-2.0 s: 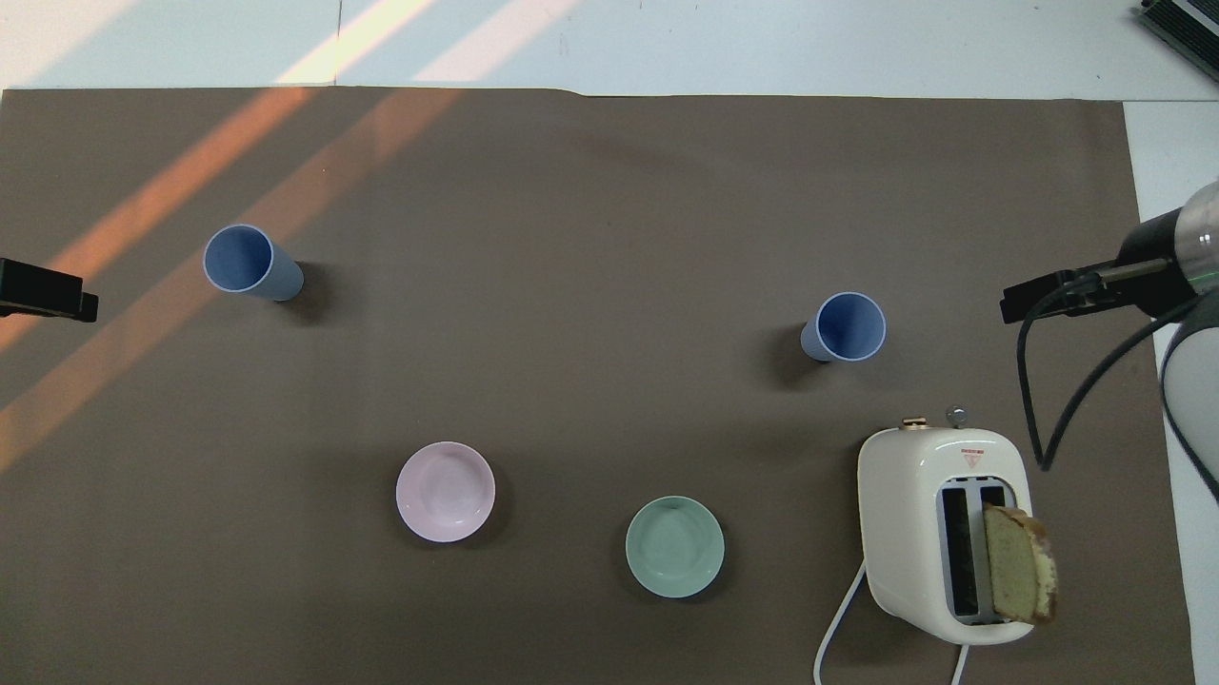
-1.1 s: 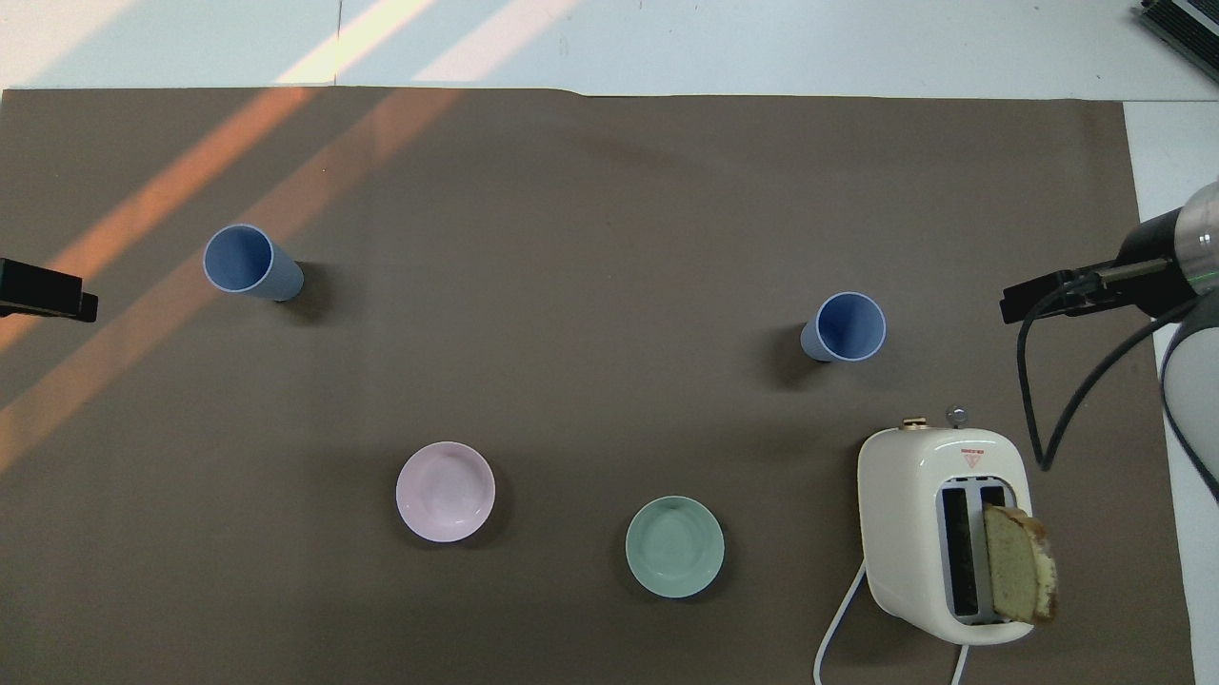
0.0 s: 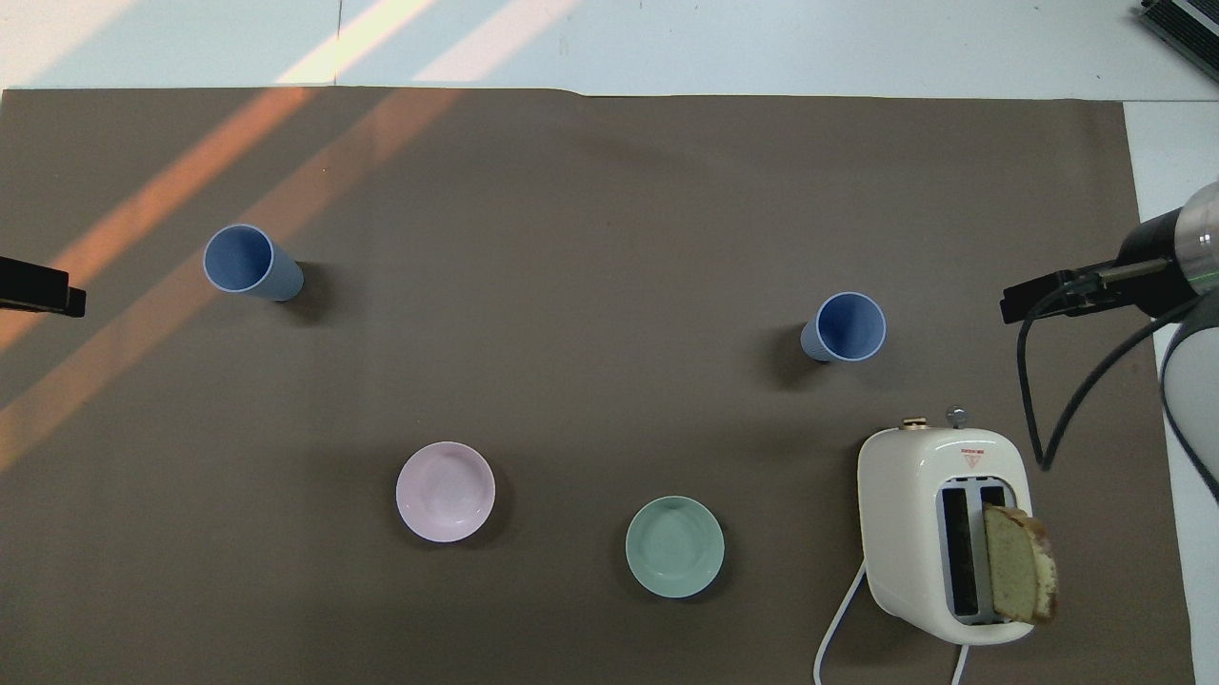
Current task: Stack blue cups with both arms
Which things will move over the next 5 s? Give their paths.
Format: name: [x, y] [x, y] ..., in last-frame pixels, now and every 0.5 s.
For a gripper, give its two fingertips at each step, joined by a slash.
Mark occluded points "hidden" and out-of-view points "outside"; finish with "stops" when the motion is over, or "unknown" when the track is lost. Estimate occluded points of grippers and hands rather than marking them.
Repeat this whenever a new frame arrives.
robot's left gripper: [70, 301]/outside [76, 300]/outside [77, 301]/outside [78, 299]/outside [78, 294]/outside [87, 276]/outside [109, 257]/[3, 257] [162, 241]/[69, 236] [218, 248]/[137, 243] [228, 251]/[154, 250] [239, 259]/[169, 258]

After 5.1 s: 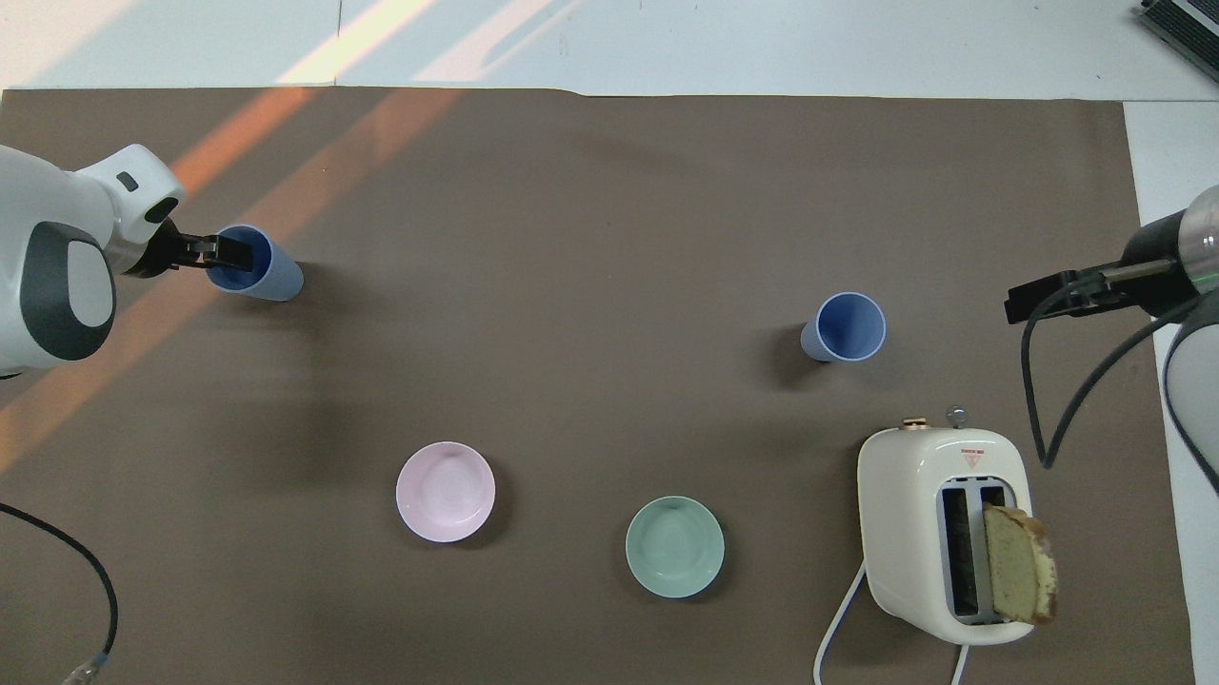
blue cup: [251, 263] [251, 262] [260, 249] [392, 255] [518, 299] [563, 328] stops
robot's left gripper: [243, 261]/[173, 260] [230, 269]/[209, 269] [234, 250]/[231, 250] [372, 259]/[370, 259] [498, 303]/[495, 303] [536, 326]/[525, 326] [560, 322]/[493, 323] [431, 305]/[349, 300] [219, 285]/[125, 271] [146, 287]/[45, 275] [134, 278]/[32, 266]
robot's right gripper: [1113, 299]/[1016, 311] [1112, 299]/[1015, 311] [1111, 299]/[1015, 312] [1111, 300]/[1014, 312] [1111, 300]/[1014, 312] [1111, 300]/[1014, 312] [1110, 300]/[1013, 313] [1096, 296]/[1002, 308] [1047, 296]/[960, 309] [947, 299]/[874, 315] [922, 304]/[855, 319]

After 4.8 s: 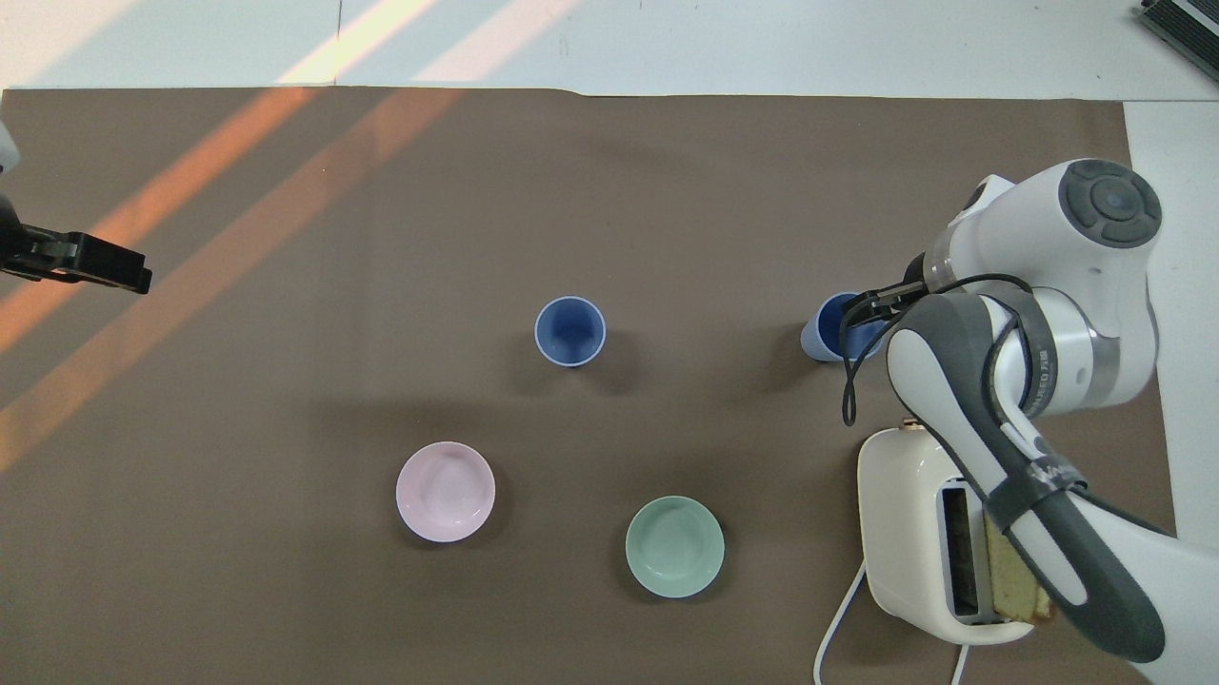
blue cup: [844, 327] [844, 327] [818, 314] [723, 296] [636, 287] [594, 298] [581, 302] [566, 312] [568, 323] stops
robot's left gripper: [137, 280]/[36, 269] [133, 278]/[30, 266] [131, 278]/[28, 266] [122, 278]/[21, 268] [115, 282]/[14, 274] stops
robot's right gripper: [932, 301]/[862, 316] [901, 308]/[861, 317] [864, 306]/[860, 307] [804, 275]/[800, 275] [680, 286]/[676, 286] [638, 304]/[633, 304] [627, 299]/[623, 299] [614, 311]/[610, 311] [628, 310]/[602, 311] [704, 290]/[623, 292] [907, 252]/[811, 263]

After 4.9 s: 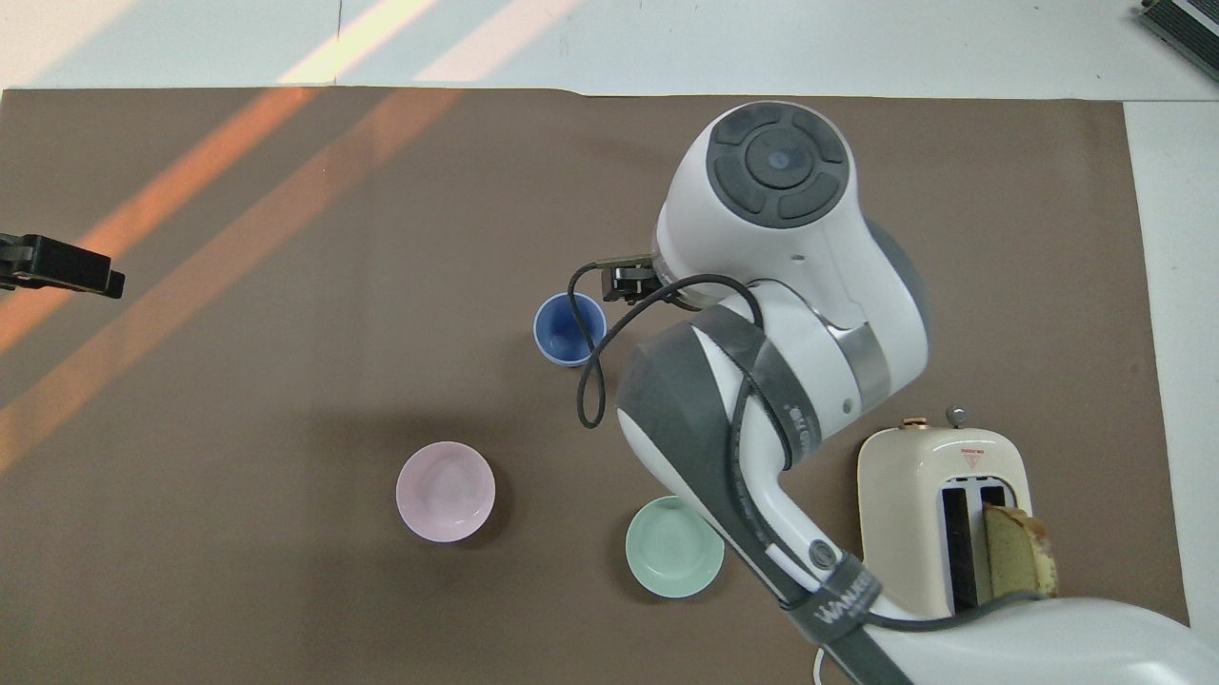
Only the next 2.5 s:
robot's left gripper: [111, 285]/[10, 278] [110, 290]/[7, 286] [105, 293]/[2, 290] [71, 317]/outside stops
robot's right gripper: [856, 259]/[762, 270] [1045, 256]/[939, 266] [1116, 262]/[1014, 268] [1114, 267]/[1013, 276] stops

